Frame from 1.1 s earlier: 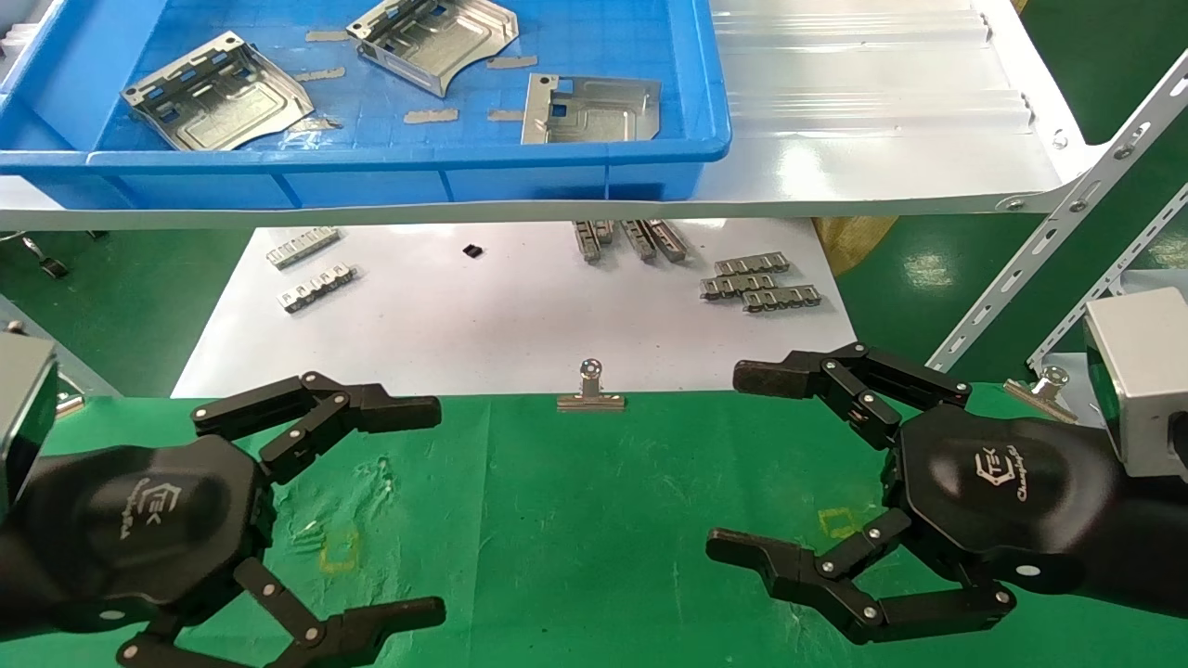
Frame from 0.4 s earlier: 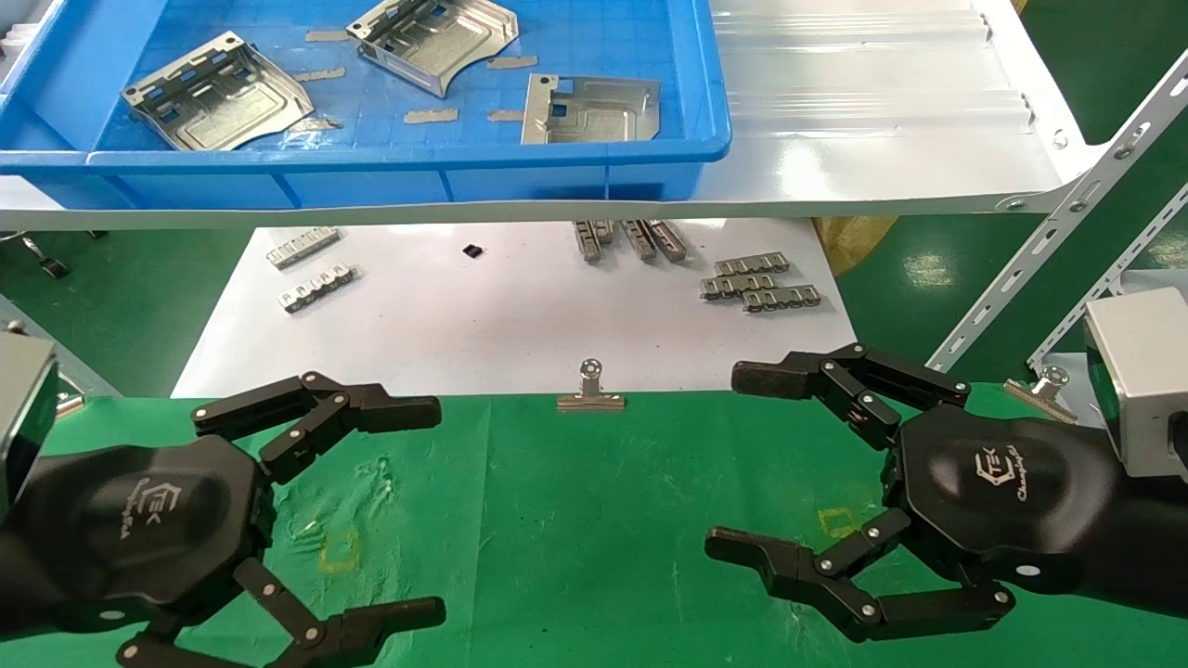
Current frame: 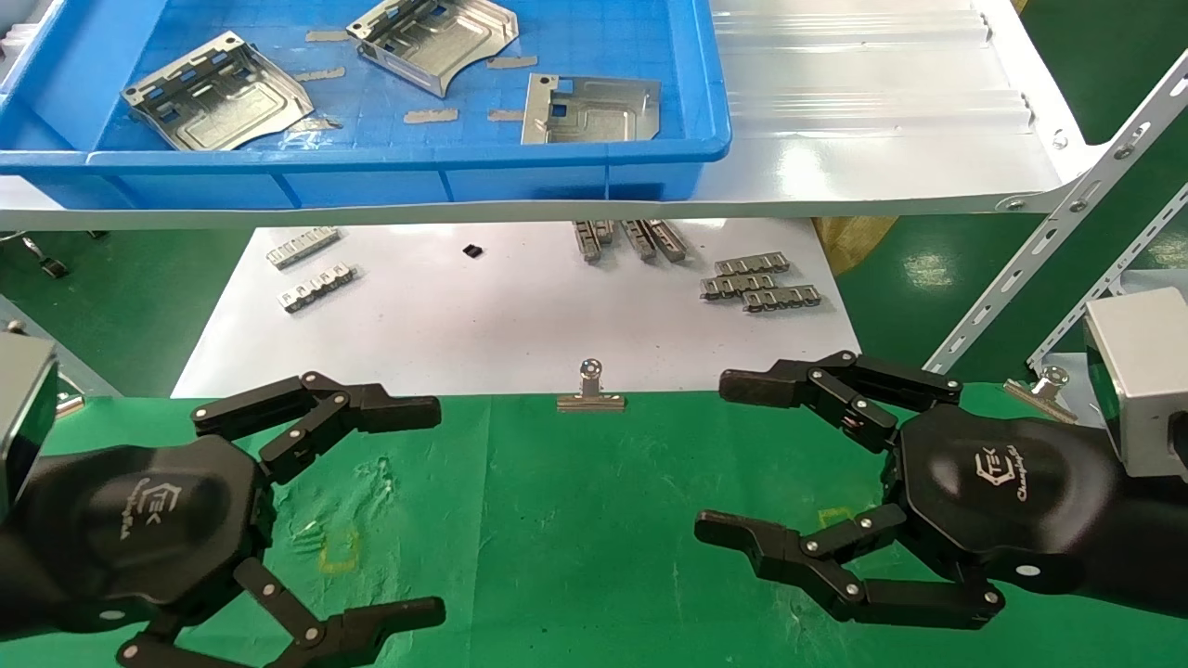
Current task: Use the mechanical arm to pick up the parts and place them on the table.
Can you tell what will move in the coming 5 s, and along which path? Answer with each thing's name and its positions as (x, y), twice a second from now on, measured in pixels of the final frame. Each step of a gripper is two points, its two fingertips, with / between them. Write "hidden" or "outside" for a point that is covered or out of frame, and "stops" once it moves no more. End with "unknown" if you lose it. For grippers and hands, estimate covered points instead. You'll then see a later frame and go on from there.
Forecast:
stamped metal bracket plate: (434, 37) (434, 37) (434, 37) (434, 37) (434, 37) (434, 37) (434, 36) (434, 35) (469, 40) (484, 59) (412, 239)
robot's left gripper: (446, 608)/(443, 439) (446, 608)/(443, 439) (446, 608)/(443, 439) (477, 378)/(453, 237) outside (462, 16)/outside (439, 35)/outside (417, 30)/(392, 13) (424, 8)/(413, 0) (469, 2)/outside (392, 102)/(387, 85)
robot's right gripper: (803, 511)/(807, 383) (786, 480)/(790, 402) (778, 451)/(780, 425) (778, 441)/(779, 434) (778, 441)/(779, 434) (778, 445)/(779, 430) (782, 468)/(786, 410) (797, 502)/(802, 388) (808, 518)/(812, 379) stops

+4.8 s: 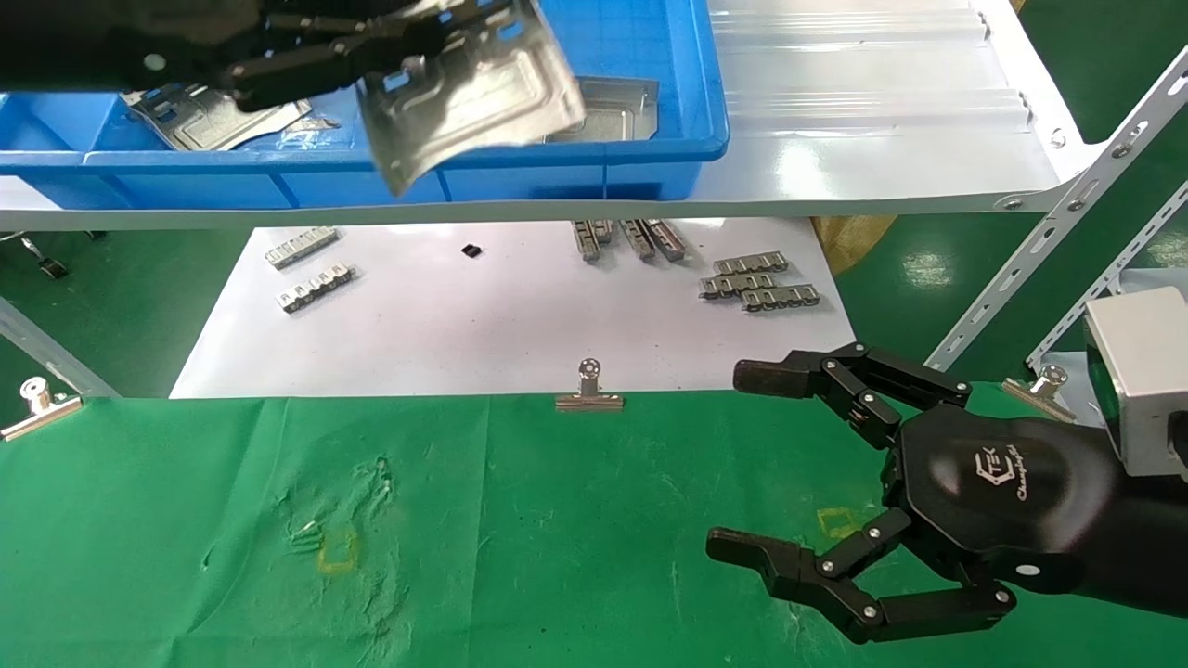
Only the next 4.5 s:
stamped metal bracket plate: (466, 83) (330, 473) (315, 525) (311, 557) stops
robot's left gripper: (440, 26)/(434, 11) (346, 348)/(345, 331) (300, 512)/(301, 498) (312, 510)/(313, 494) (335, 509)/(336, 473) (343, 536)/(343, 459) (379, 540)/(375, 438) (413, 542)/(406, 427) (436, 560)/(429, 425) (446, 607)/(443, 440)

